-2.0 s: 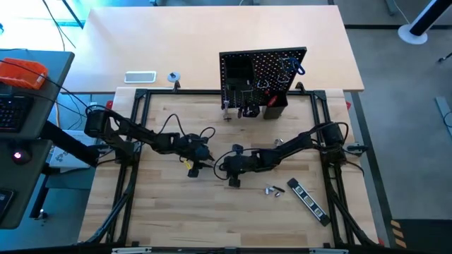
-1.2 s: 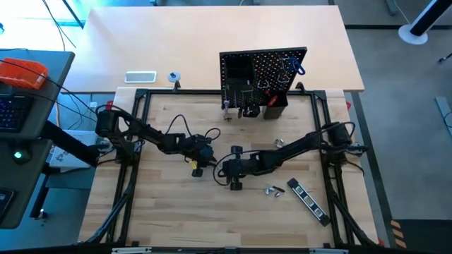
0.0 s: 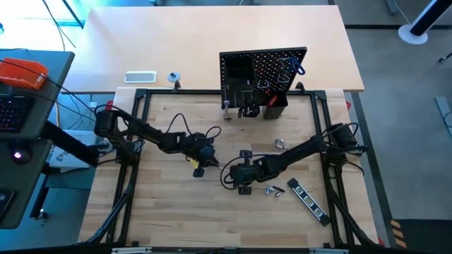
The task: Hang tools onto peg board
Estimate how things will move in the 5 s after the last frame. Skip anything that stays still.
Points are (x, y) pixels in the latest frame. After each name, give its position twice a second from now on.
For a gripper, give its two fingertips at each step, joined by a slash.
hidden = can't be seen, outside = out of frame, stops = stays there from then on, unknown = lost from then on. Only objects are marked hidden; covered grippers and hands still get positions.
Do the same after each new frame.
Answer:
small silver wrench: (222, 168) (222, 168) (222, 167) (223, 167) (223, 167) (224, 167) (232, 163) (240, 150) (242, 136) (239, 129) (232, 130)
robot's left gripper: (218, 164)/(218, 166) (220, 165)/(220, 166) (220, 165)/(219, 166) (220, 165)/(219, 166) (220, 164)/(219, 166) (220, 161)/(220, 163) (219, 147)/(219, 149) (216, 127)/(217, 129) (211, 127)/(211, 129) (217, 128)/(217, 130) (229, 131)/(229, 133)
robot's right gripper: (234, 172)/(234, 172) (236, 171)/(236, 171) (236, 176)/(237, 170) (236, 176)/(236, 169) (237, 173)/(237, 170) (238, 173)/(238, 169) (240, 169)/(241, 166) (246, 155)/(248, 151) (252, 134)/(254, 131) (238, 135)/(241, 131) (236, 137)/(239, 134)

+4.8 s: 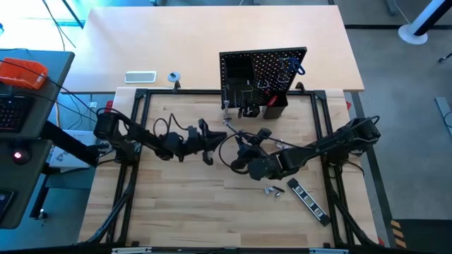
robot's left gripper: (227, 133)/(227, 135) (229, 128)/(230, 130) (231, 126)/(232, 133) (233, 122)/(235, 129) (228, 125)/(230, 132) (228, 121)/(230, 128) (232, 124)/(234, 132) (225, 123)/(226, 130) (228, 120)/(230, 127) (232, 119)/(234, 125) (233, 124)/(233, 124)

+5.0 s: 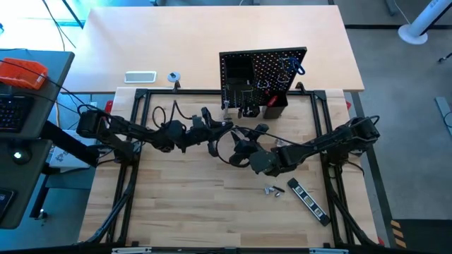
small silver wrench: (232, 128) (232, 130) (228, 131) (230, 129) (232, 126) (238, 139) (238, 147) (238, 148) (239, 148) (240, 147) (240, 143)
robot's left gripper: (233, 124)/(233, 124) (234, 127)/(234, 127) (230, 130)/(230, 130) (230, 132)/(230, 132) (234, 125)/(234, 125) (241, 139)/(241, 139) (241, 148)/(241, 148) stops
robot's right gripper: (231, 132)/(235, 127) (232, 137)/(235, 132) (253, 145)/(258, 137) (265, 148)/(270, 140) (256, 148)/(258, 140) (250, 151)/(252, 144) (236, 158)/(237, 151) (233, 155)/(233, 154) (232, 150)/(232, 150) stops

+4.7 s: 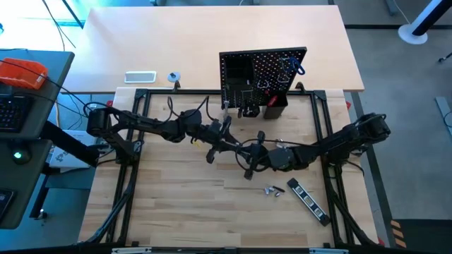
small silver wrench: (240, 147) (240, 141) (240, 136) (239, 130) (238, 125) (237, 119) (236, 115) (236, 113) stops
robot's left gripper: (242, 146)/(241, 149) (242, 148)/(242, 149) (243, 145)/(242, 145) (239, 129)/(239, 129) (235, 118)/(235, 118) (236, 118)/(236, 118) (238, 119)/(238, 119) (238, 116)/(238, 116) (237, 112)/(237, 112) (236, 110)/(237, 111) (236, 112)/(237, 115)
robot's right gripper: (233, 150)/(233, 149) (233, 148)/(233, 148) (235, 147)/(236, 145) (248, 150)/(253, 144) (253, 151)/(257, 145) stops

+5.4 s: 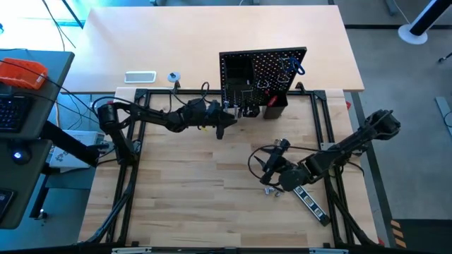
robot's left gripper: (236, 118)/(237, 121) (234, 122)/(235, 125) (230, 128)/(231, 131) (221, 143)/(222, 147) (224, 161)/(224, 165) (225, 165)/(225, 169) stops
robot's right gripper: (254, 156)/(258, 149) (258, 174)/(260, 167) (265, 187)/(266, 179) (265, 199)/(265, 191) (266, 194)/(267, 185) (265, 192)/(265, 183) (265, 190)/(265, 184) (265, 188)/(266, 186) (262, 185)/(262, 183) (256, 182)/(256, 180) (248, 175)/(248, 173)

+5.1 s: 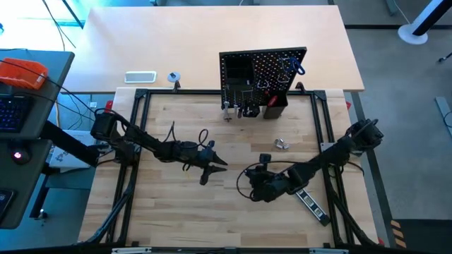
robot's left gripper: (227, 165)/(227, 170) (228, 165)/(227, 170) (229, 165)/(228, 169) (229, 165)/(228, 170) (229, 165)/(228, 170) (224, 136)/(223, 141) (230, 125)/(231, 131) (219, 123)/(222, 128) (213, 127)/(219, 133) (209, 124)/(218, 131) (211, 123)/(217, 128)
robot's right gripper: (246, 173)/(246, 171) (233, 158)/(233, 156) (226, 127)/(226, 125) (228, 87)/(229, 84) (235, 68)/(237, 65) (227, 103)/(227, 99) (224, 128)/(223, 125) (223, 133)/(223, 130) (215, 137)/(215, 134) (209, 138)/(209, 135) (205, 137)/(205, 134)

